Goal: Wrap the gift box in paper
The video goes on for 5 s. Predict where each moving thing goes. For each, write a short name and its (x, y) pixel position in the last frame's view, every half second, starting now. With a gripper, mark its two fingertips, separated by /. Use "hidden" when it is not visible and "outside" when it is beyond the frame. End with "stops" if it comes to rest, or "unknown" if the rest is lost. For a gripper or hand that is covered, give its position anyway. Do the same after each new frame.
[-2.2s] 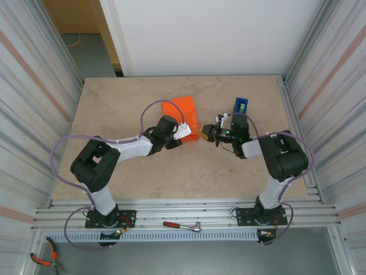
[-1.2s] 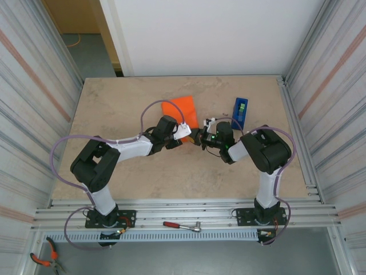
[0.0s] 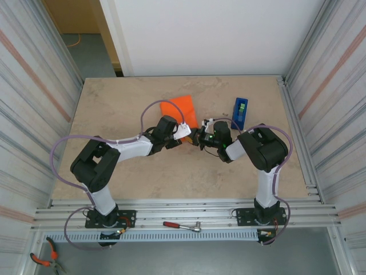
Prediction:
robot's right gripper: (184, 133)/(184, 134) (184, 132)/(184, 134) (184, 131)/(184, 134) (184, 131)/(185, 134) (184, 131)/(185, 134) (184, 131)/(186, 134) (189, 129)/(190, 133) (193, 137)/(194, 137) (190, 138)/(190, 138) (188, 135)/(188, 135) (191, 139)/(191, 139)

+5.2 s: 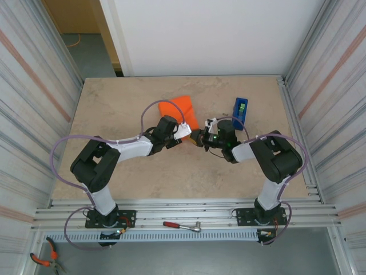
robot's left gripper: (174, 127)/(179, 137) (174, 127)/(179, 137) (174, 127)/(179, 137) (174, 127)/(178, 137) (174, 127)/(178, 137) (174, 127)/(178, 137) (174, 127)/(178, 137) (174, 127)/(178, 137) (174, 127)/(178, 137) (174, 127)/(179, 137) (171, 115)/(180, 127)
robot's right gripper: (187, 135)/(187, 135) (184, 135)/(184, 135) (183, 134)/(183, 134) (185, 136)/(185, 137) (183, 135)/(184, 135) (183, 135)/(183, 135) (183, 136)/(183, 136) (186, 142)/(186, 142) (183, 136)/(183, 137) (195, 138)/(195, 138) (197, 126)/(200, 130)

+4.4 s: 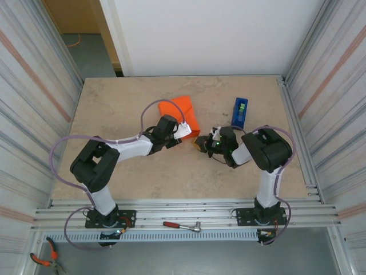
gift box wrapped in orange paper: (179, 120) (179, 120) (179, 120) (179, 120) (179, 120) (179, 120) (179, 120) (178, 120) (177, 120) (177, 122) (176, 127)
robot's left gripper: (174, 127)/(178, 137) (174, 118)/(181, 130) (144, 104)/(158, 107) (153, 104)/(164, 98) (158, 110)/(167, 104) (161, 110)/(168, 104) (155, 106)/(165, 101) (160, 127)/(171, 124) (163, 127)/(172, 125) (162, 131)/(171, 128) (162, 135)/(171, 132)
robot's right gripper: (192, 141)/(192, 141) (197, 130)/(199, 133) (196, 102)/(202, 106) (193, 84)/(198, 90) (201, 74)/(205, 80) (196, 73)/(199, 79) (199, 111)/(204, 116) (194, 122)/(199, 127) (191, 127)/(194, 131) (191, 131)/(195, 135) (191, 134)/(195, 138)

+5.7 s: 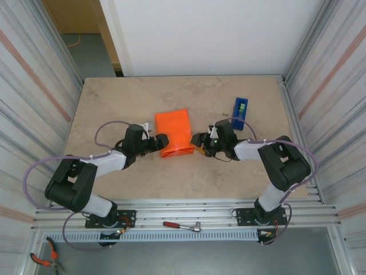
gift box wrapped in orange paper: (174, 133) (174, 133) (174, 133) (174, 134) (174, 134) (175, 133) (175, 132) (176, 133) (179, 132) (181, 127) (182, 132)
robot's left gripper: (158, 142)/(168, 139) (149, 114)/(159, 108) (154, 121)/(162, 116) (155, 121)/(162, 117) (155, 121)/(162, 117) (155, 118)/(163, 115) (153, 112)/(162, 108) (158, 119)/(166, 115) (167, 113)/(167, 113) (168, 106)/(168, 106) (171, 118)/(171, 118)
robot's right gripper: (190, 141)/(196, 148) (192, 122)/(199, 129) (188, 129)/(192, 132) (178, 138)/(178, 138) (174, 143)/(174, 143) (174, 142)/(174, 142) (175, 139)/(175, 139) (183, 127)/(187, 130) (200, 124)/(209, 132) (209, 117)/(218, 126) (208, 118)/(218, 124)

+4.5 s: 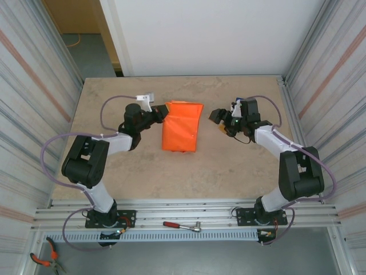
gift box wrapped in orange paper: (181, 127) (181, 131) (182, 136) (182, 139) (182, 139) (182, 137) (181, 132) stops
robot's left gripper: (168, 106)/(169, 106) (171, 117)/(171, 117) (164, 125)/(170, 129) (149, 103)/(161, 104) (157, 117)/(168, 118) (170, 120)/(171, 120) (169, 113)/(175, 113) (145, 97)/(163, 99) (144, 113)/(159, 116) (154, 126)/(170, 133) (157, 122)/(174, 129)
robot's right gripper: (209, 117)/(218, 126) (208, 118)/(218, 124) (207, 116)/(220, 121) (193, 110)/(209, 112) (193, 126)/(208, 125) (199, 121)/(199, 121) (198, 121)/(204, 121) (193, 108)/(212, 110) (203, 119)/(218, 123) (200, 131)/(215, 134) (202, 133)/(217, 135)

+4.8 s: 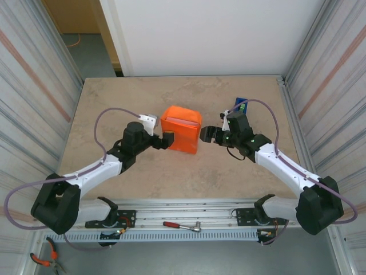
robot's left gripper: (156, 126)/(173, 132) (159, 118)/(176, 125) (161, 114)/(178, 120) (161, 113)/(178, 119) (158, 114)/(176, 120) (161, 109)/(177, 115) (163, 111)/(176, 116) (167, 113)/(175, 116) (170, 114)/(171, 114) (172, 123)/(173, 124) (157, 118)/(175, 123)
robot's right gripper: (202, 133)/(217, 135) (202, 133)/(217, 135) (200, 130)/(215, 132) (190, 123)/(206, 124) (190, 121)/(204, 122) (190, 124)/(203, 124) (190, 123)/(204, 123) (193, 120)/(199, 120) (196, 118)/(198, 118) (199, 123)/(199, 123) (199, 125)/(199, 125)

